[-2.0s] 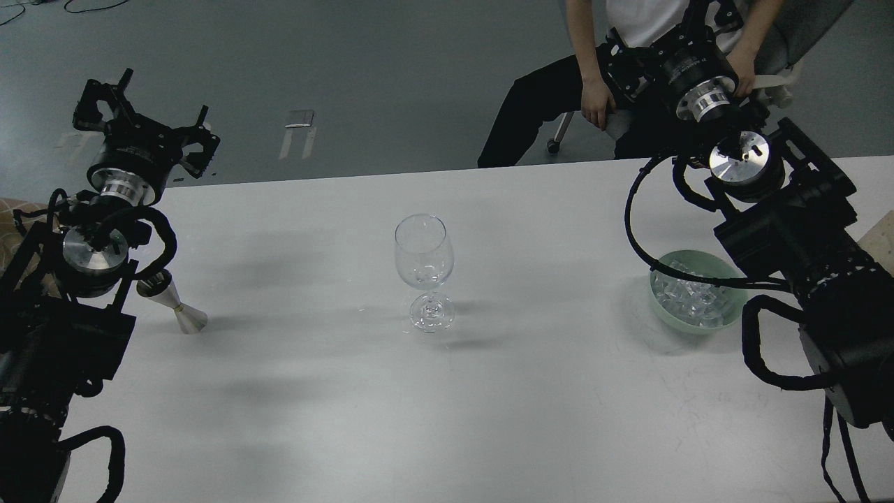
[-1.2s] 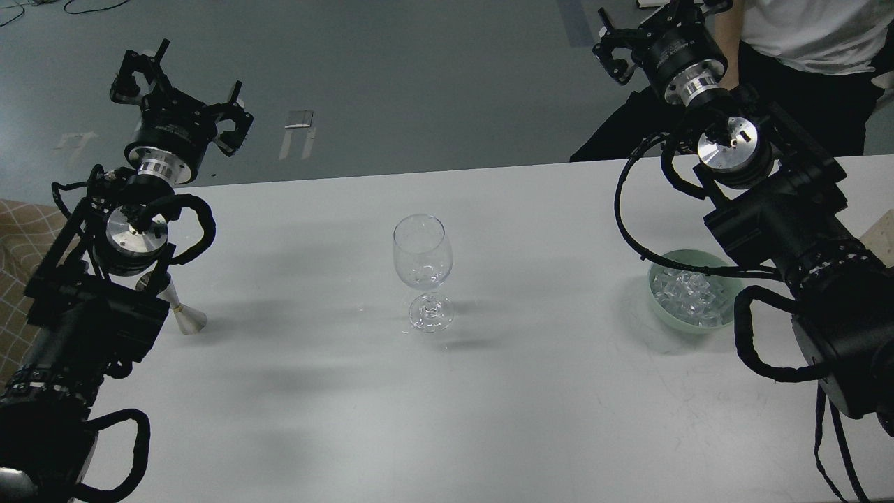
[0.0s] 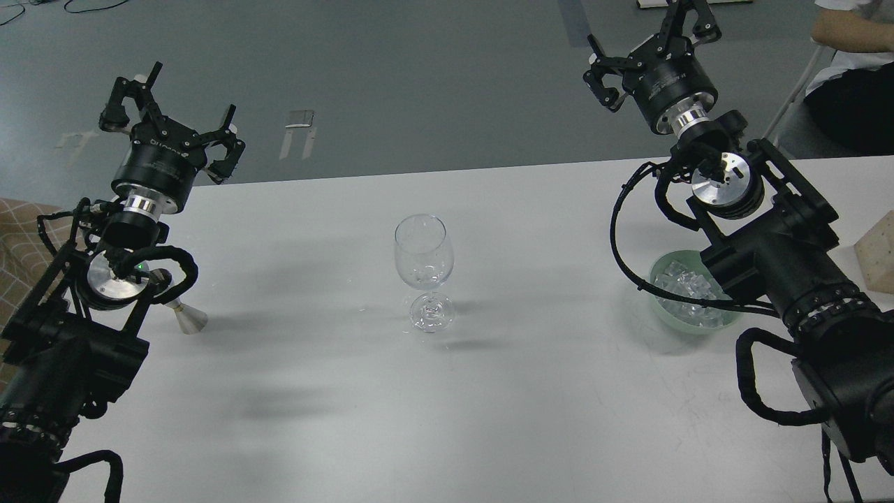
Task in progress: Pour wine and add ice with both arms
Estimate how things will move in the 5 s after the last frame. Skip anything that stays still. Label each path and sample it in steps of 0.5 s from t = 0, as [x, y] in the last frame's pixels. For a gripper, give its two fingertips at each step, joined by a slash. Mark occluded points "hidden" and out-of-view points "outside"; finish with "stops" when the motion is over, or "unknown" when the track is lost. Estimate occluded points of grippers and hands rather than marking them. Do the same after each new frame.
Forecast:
robot's left gripper: [161, 68]/[229, 105] [145, 92]/[216, 128] [77, 167]/[159, 209] outside/[91, 310] [45, 359]/[132, 353] [109, 339]/[172, 337] [153, 318]/[202, 317] [161, 310]/[208, 308] [141, 309]/[188, 305] [137, 312]/[192, 306] [141, 305]/[191, 300]
robot's right gripper: outside/[594, 37] outside/[619, 45] [686, 20]/[622, 69] [698, 42]/[634, 89] [706, 59]/[643, 105] [708, 62]/[646, 107] [710, 64]/[647, 109] [712, 61]/[649, 106] [711, 59]/[649, 105] [707, 65]/[646, 110] [705, 66]/[644, 111]

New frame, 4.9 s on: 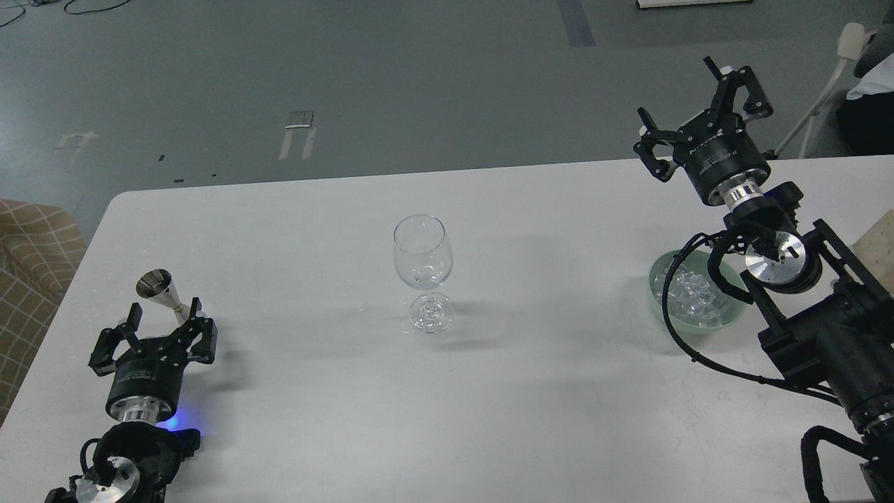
steel jigger: [172, 302] [172, 302] [172, 302] [168, 298] [159, 280] [153, 235] [196, 195] [312, 175] [346, 178] [352, 186] [359, 194]
robot's left gripper: [139, 306]/[192, 301] [147, 298]/[190, 294] [154, 289]/[194, 285] [157, 282]/[178, 280] [159, 272]/[168, 271] [144, 223]/[153, 223] [201, 187]/[210, 190] [327, 163]/[335, 166] [368, 176]/[376, 182] [361, 169]/[368, 175] [370, 172]/[375, 179]
robot's right gripper: [705, 66]/[644, 111] [706, 62]/[645, 108] [708, 62]/[646, 108] [707, 64]/[646, 109] [707, 65]/[646, 111] [710, 67]/[649, 112] [713, 68]/[652, 113] [722, 69]/[661, 114] [725, 76]/[664, 121] stops

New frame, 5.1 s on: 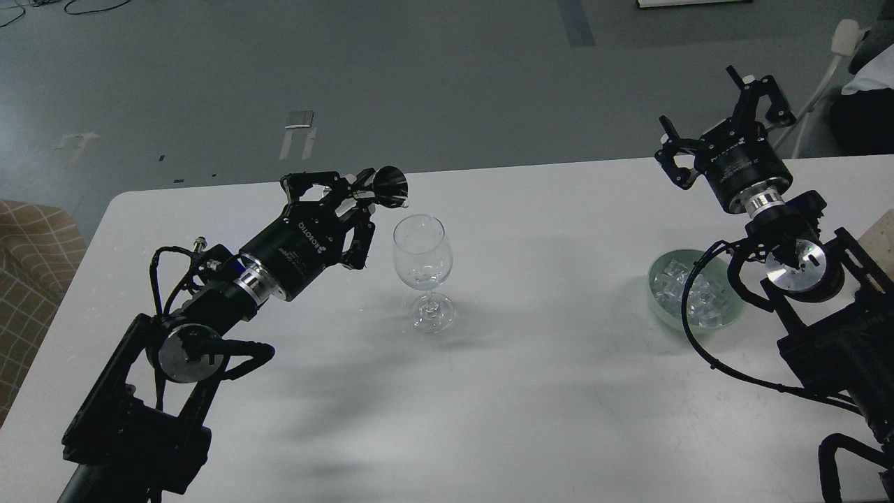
steel jigger: [362, 196] [363, 196] [365, 196] [373, 187] [375, 185] [368, 172] [326, 132] [160, 127] [148, 203] [140, 238] [139, 252]
robot's left gripper: [373, 174]/[378, 181] [368, 177]/[371, 184] [370, 178]/[371, 185] [380, 167]/[380, 173] [383, 167]/[381, 173] [383, 158]/[380, 163] [338, 108]/[340, 116] [160, 122]/[169, 125] [149, 198]/[158, 199] [139, 238]/[147, 238] [139, 250]/[146, 250]
robot's right gripper: [727, 75]/[666, 119] [726, 74]/[664, 119] [728, 73]/[666, 118] [734, 72]/[672, 117] [736, 73]/[674, 118] [737, 74]/[675, 119] [742, 73]/[679, 118] [754, 73]/[692, 119] [753, 82]/[692, 127] [760, 82]/[699, 128] [759, 85]/[698, 131]

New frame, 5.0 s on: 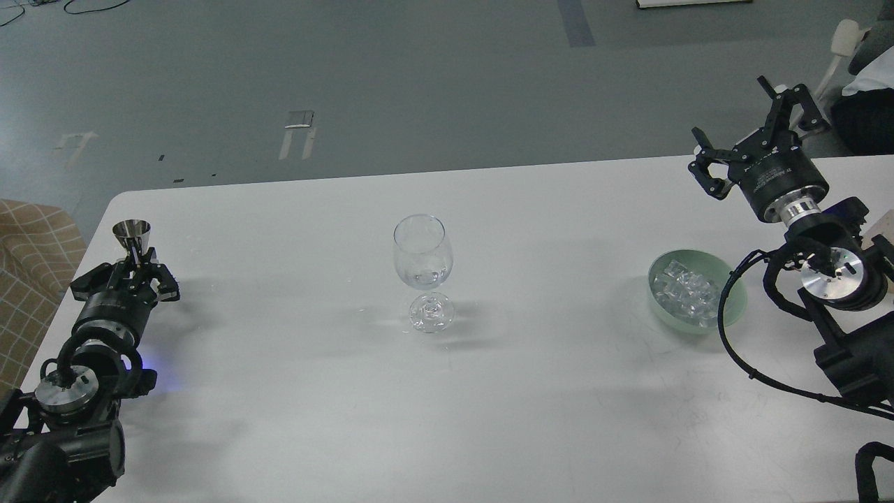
steel jigger: [138, 251] [144, 257] [150, 262] [156, 267] [150, 273] stops
robot's left gripper: [139, 250]/[146, 250] [141, 255]/[153, 255] [143, 259]/[161, 259] [144, 258]/[166, 258] [119, 262]/[179, 263] [92, 263]/[158, 266] [56, 209]/[134, 223] [27, 51]/[112, 82] [163, 1]/[227, 53] outside/[230, 45] outside/[245, 38]
robot's right gripper: [759, 85]/[699, 131] [760, 91]/[700, 136] [756, 93]/[696, 138] [755, 91]/[695, 136] [755, 90]/[694, 136] [756, 99]/[697, 144] [757, 100]/[697, 144] [764, 76]/[699, 119] [795, 55]/[723, 98] [813, 19]/[767, 85] [780, 6]/[821, 30]

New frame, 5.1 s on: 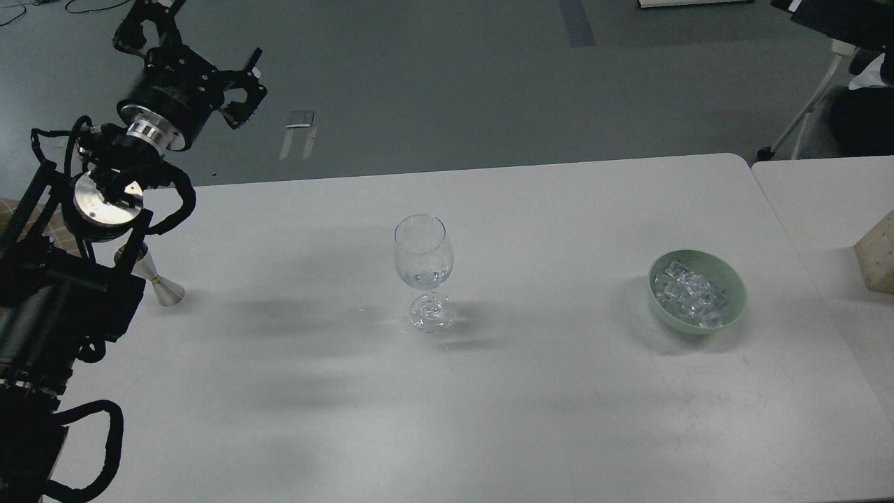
robot's left gripper: outside/[257, 50] [167, 6]/[235, 57] [148, 26]/[216, 74] [133, 56]/[201, 99] [128, 58]/[197, 101] [131, 60]/[201, 103] stops
robot's right gripper: outside/[830, 9] [744, 136]/[795, 122] [714, 246]/[750, 235] [684, 276]/[721, 262] [691, 286]/[723, 274] [686, 300]/[711, 291] [690, 293]/[691, 293] [687, 292]/[687, 292] [675, 292]/[693, 286] [675, 292]/[705, 282] [659, 298]/[688, 290]

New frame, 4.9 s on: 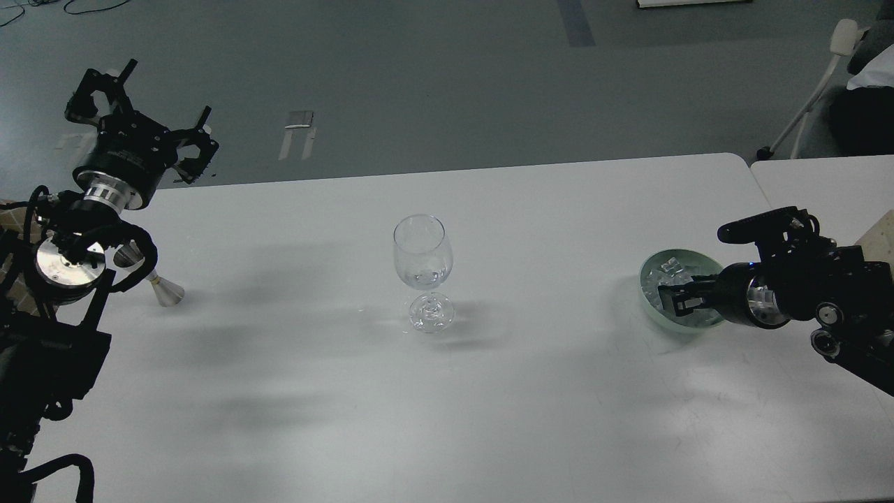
clear ice cube: [676, 282] [668, 282] [675, 268] [625, 225] [541, 185] [451, 178] [417, 194] [409, 209] stops
robot's left gripper: [133, 64]/[202, 106] [131, 64]/[200, 105] [130, 63]/[199, 105] [131, 61]/[200, 103] [126, 55]/[196, 98] [118, 52]/[189, 96] [107, 49]/[179, 93] [107, 50]/[179, 94] [108, 52]/[181, 96] stops
robot's right gripper: [660, 297]/[690, 289] [660, 297]/[669, 295] [667, 284]/[677, 281] [656, 221]/[667, 218] [536, 193]/[547, 189] [435, 196]/[447, 191] [408, 211]/[420, 206] [399, 225]/[411, 220] [401, 228]/[417, 220] stops

